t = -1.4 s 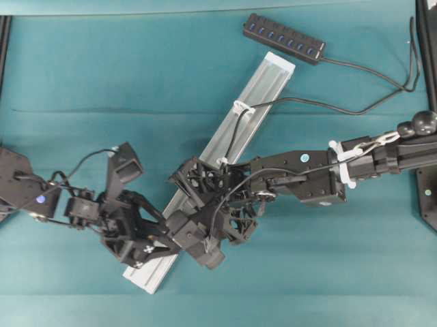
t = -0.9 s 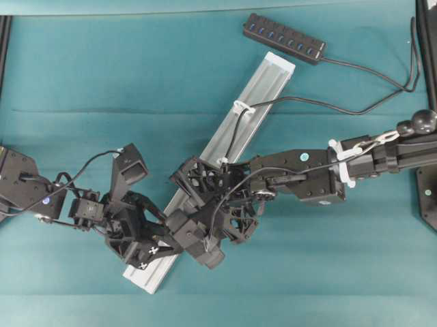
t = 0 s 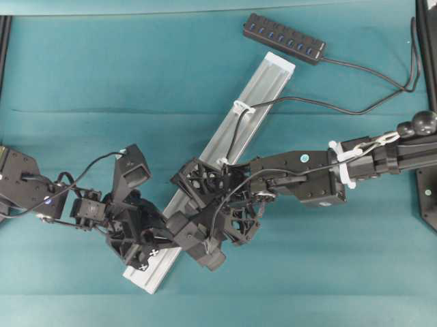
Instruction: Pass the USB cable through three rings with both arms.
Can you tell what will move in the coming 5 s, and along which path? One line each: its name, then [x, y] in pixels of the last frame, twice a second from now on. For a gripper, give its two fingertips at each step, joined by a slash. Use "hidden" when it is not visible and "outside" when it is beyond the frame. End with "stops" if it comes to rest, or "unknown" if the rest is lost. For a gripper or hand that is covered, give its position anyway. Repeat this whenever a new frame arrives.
black USB cable: [305, 111] [304, 111] [299, 111] [290, 111] [286, 111] [282, 111] [278, 111] [276, 112] stops
robot's left gripper: [183, 235]/[185, 240] [181, 235]/[183, 240] [173, 246]/[174, 250] [155, 248]/[156, 251] [150, 251]/[151, 254] [141, 248]/[142, 251] [131, 245]/[132, 248] [129, 244]/[130, 248] [124, 231]/[131, 260] [124, 188]/[115, 229] [101, 145]/[87, 199]
robot's right gripper: [190, 218]/[186, 214] [190, 218]/[186, 214] [198, 229]/[169, 196] [195, 234]/[166, 201] [189, 228]/[167, 188] [196, 199]/[185, 152] [237, 158]/[235, 109] [269, 158]/[270, 110] [288, 156]/[292, 110] [324, 142]/[329, 95] [381, 143]/[384, 94]

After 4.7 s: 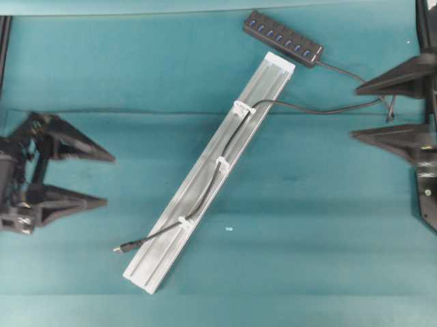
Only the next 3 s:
robot's left gripper: [114, 158]/[102, 208] [79, 133]/[62, 191] [42, 106]/[28, 167] [47, 101]/[37, 166] [51, 105]/[40, 168] [41, 105]/[29, 167] [33, 107]/[20, 168]
robot's right gripper: [354, 138]/[358, 89] [396, 145]/[398, 95] [412, 148]/[412, 98] [414, 139]/[417, 90] [413, 142]/[415, 96] [431, 137]/[432, 90] [425, 132]/[423, 90]

